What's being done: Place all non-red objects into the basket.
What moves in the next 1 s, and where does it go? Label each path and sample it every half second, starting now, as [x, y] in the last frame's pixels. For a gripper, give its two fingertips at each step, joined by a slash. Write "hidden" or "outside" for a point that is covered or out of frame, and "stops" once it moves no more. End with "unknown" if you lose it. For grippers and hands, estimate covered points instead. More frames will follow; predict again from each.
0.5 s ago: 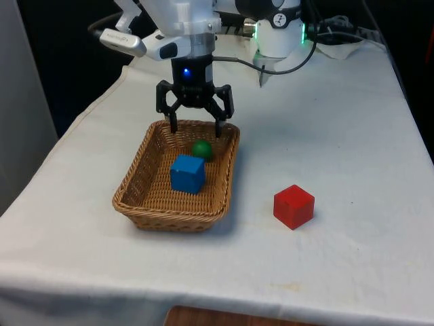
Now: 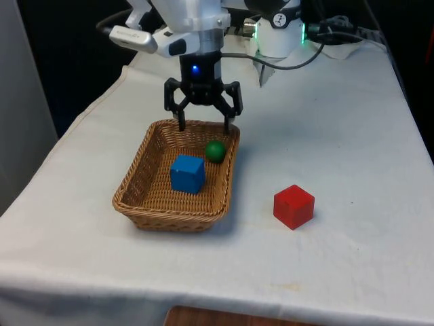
black gripper: [182, 130]/[227, 134] [203, 124]/[249, 126] [224, 116]/[270, 117]

